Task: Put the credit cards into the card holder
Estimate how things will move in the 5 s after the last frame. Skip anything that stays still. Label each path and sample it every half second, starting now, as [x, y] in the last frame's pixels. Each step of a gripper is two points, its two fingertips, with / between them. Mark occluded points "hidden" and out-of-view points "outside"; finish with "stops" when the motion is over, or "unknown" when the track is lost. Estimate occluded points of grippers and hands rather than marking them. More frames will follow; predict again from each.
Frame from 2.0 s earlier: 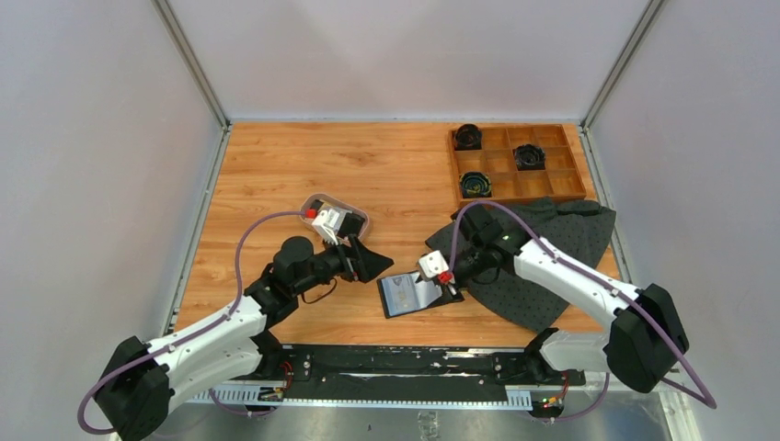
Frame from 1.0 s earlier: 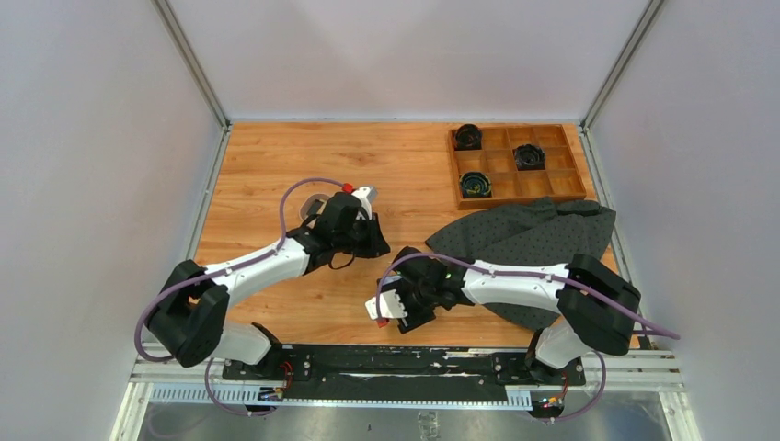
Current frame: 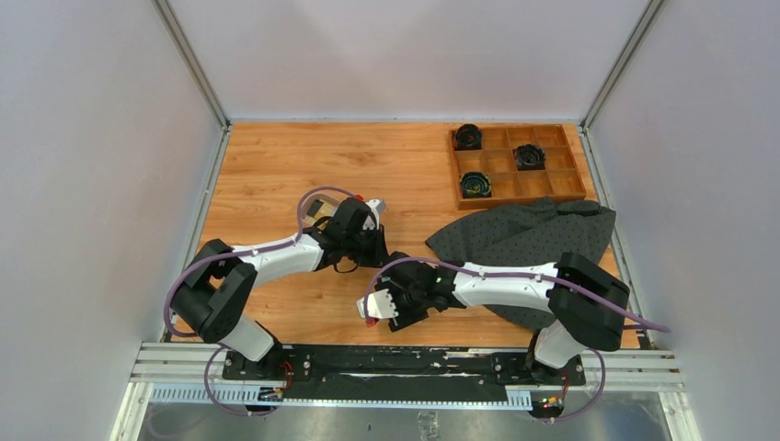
robot's left gripper: [390, 264]/[392, 264] [388, 263]/[391, 263] [378, 256]/[381, 256] [383, 271]/[386, 271] [383, 279]/[389, 278] [383, 283]/[391, 281] [384, 290]/[393, 288] [387, 290]/[396, 289] [388, 291]/[397, 290] [390, 291]/[398, 290] [388, 278]/[398, 278]
robot's right gripper: [404, 314]/[396, 292] [403, 309]/[396, 289] [408, 301]/[404, 279] [410, 281]/[410, 277] [412, 286]/[413, 284] [414, 287]/[415, 286] [412, 287]/[413, 286] [411, 288]/[414, 287] [411, 288]/[413, 288] [412, 287]/[413, 287] [415, 281]/[415, 281]

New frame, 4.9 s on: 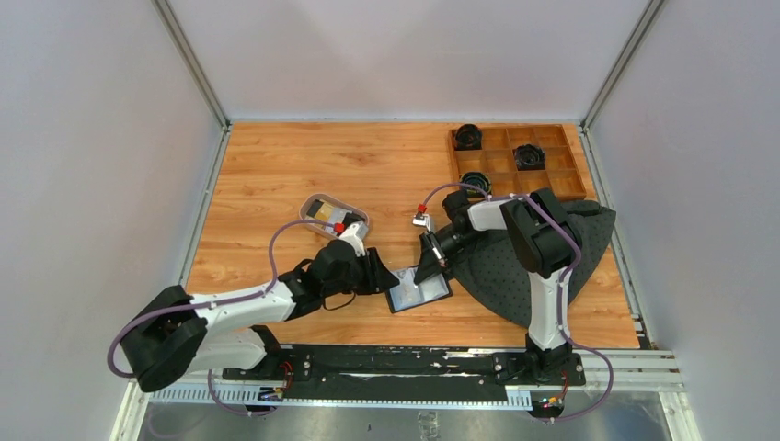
robot's left gripper: [389, 280]/[399, 280] [389, 275]/[399, 275] [396, 276]/[406, 275] [393, 278]/[405, 276] [393, 280]/[405, 277] [395, 280]/[407, 277] [400, 279]/[410, 276] [404, 279]/[407, 278] [405, 281]/[410, 279] [418, 277]/[424, 276] [425, 280]/[433, 279]
robot's right gripper: [415, 282]/[415, 282] [415, 281]/[415, 281] [416, 281]/[416, 281] [418, 281]/[418, 281] [418, 282]/[418, 282] [418, 282]/[418, 282] [418, 282]/[418, 282] [419, 281]/[421, 281] [425, 270]/[426, 269] [428, 265]/[429, 264] [433, 255]/[435, 254]

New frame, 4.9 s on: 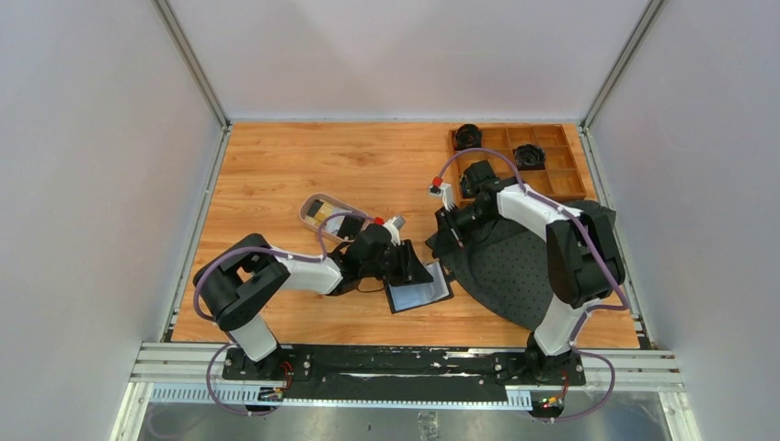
pink oval tray: [335, 218] [335, 218] [335, 218] [335, 220] [335, 221] [335, 221] [335, 222] [337, 222] [340, 224] [349, 227] [353, 229]
black credit card: [351, 225] [351, 225] hidden [351, 225] [351, 226] [351, 226] [351, 227] [353, 227] [356, 228] [365, 232] [369, 234]
robot's left gripper: [425, 280]/[433, 278] [430, 278]/[439, 277] [413, 252]/[426, 257] [339, 201]/[371, 209] [335, 211]/[364, 217] [340, 214]/[359, 219] [339, 217]/[355, 220] [344, 221]/[355, 223] [349, 220]/[356, 221] [363, 223]/[366, 223] [369, 227]/[371, 227]
robot's right gripper: [433, 255]/[434, 254] [436, 247]/[437, 245] [440, 249]/[440, 246] [446, 243]/[448, 215] [448, 244]/[453, 220] [455, 239]/[461, 220] stops

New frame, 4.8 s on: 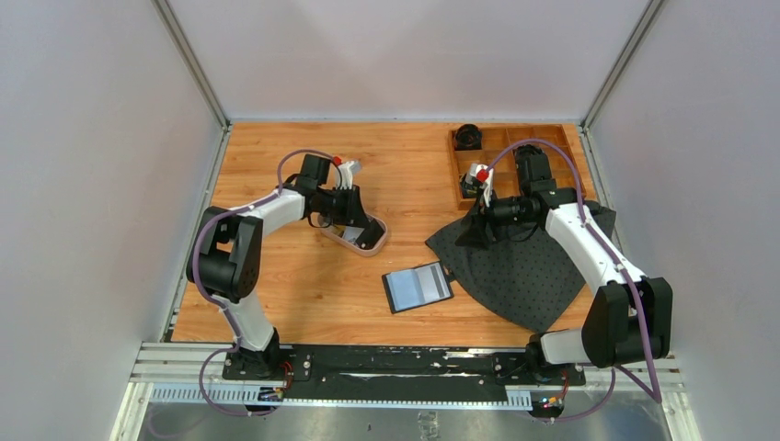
black credit card: [369, 234] [369, 233] [363, 222] [361, 216] [370, 233] [379, 250] [387, 265] [399, 274] [406, 282] [406, 289] [406, 295]
robot's left gripper: [368, 225]/[371, 226] [369, 230]/[371, 230] [363, 217]/[363, 217] [358, 212]/[358, 212] [368, 223]/[368, 223] [369, 244]/[369, 244] [380, 268]/[380, 268] [396, 272]/[396, 272] [402, 273]/[402, 273] [385, 264]/[399, 284] [397, 276]/[404, 288]
robot's right gripper: [455, 242]/[461, 224] [456, 242]/[461, 224] [456, 242]/[461, 224] [455, 242]/[459, 224] [452, 248]/[453, 229] [450, 254]/[448, 234] [443, 266]/[439, 246] [429, 272]/[425, 255] [415, 271]/[415, 271] [415, 273]/[415, 273] [414, 289]/[414, 289]

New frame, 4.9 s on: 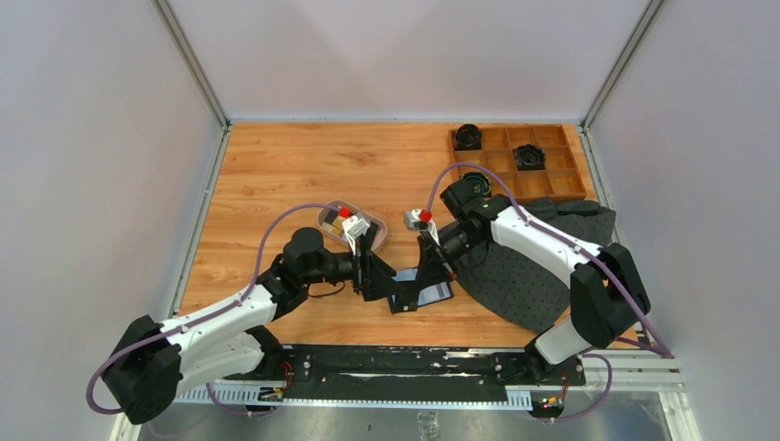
robot's left gripper: [396, 273]/[404, 288] [402, 281]/[406, 289] [409, 287]/[409, 288] [405, 289]/[405, 289] [394, 280]/[394, 280] [399, 276]/[399, 276] stops
robot's right gripper: [413, 289]/[413, 289] [415, 292]/[415, 292] [415, 293]/[415, 293] [423, 296]/[416, 281] [443, 274]/[441, 260] [443, 276]/[441, 262] [443, 276]/[442, 261] [444, 277]/[443, 262] [445, 279]/[444, 266] [441, 285]/[441, 279] [443, 286]/[444, 281]

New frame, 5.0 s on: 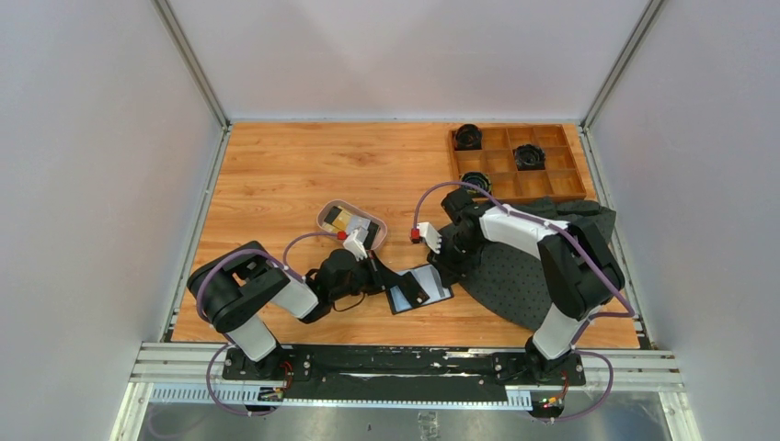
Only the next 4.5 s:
robot's left gripper: [403, 277]/[403, 277] [405, 278]/[405, 278] [404, 275]/[404, 275] [409, 277]/[409, 277] [412, 276]/[412, 276] [417, 276]/[417, 276] stops
robot's right gripper: [443, 286]/[444, 281] [443, 286]/[444, 281] [443, 286]/[444, 281] [443, 286]/[444, 281] [443, 286]/[444, 281] [443, 285]/[444, 281] [441, 281]/[443, 272] [423, 296]/[423, 296] [413, 312]/[413, 312] [415, 304]/[415, 304]

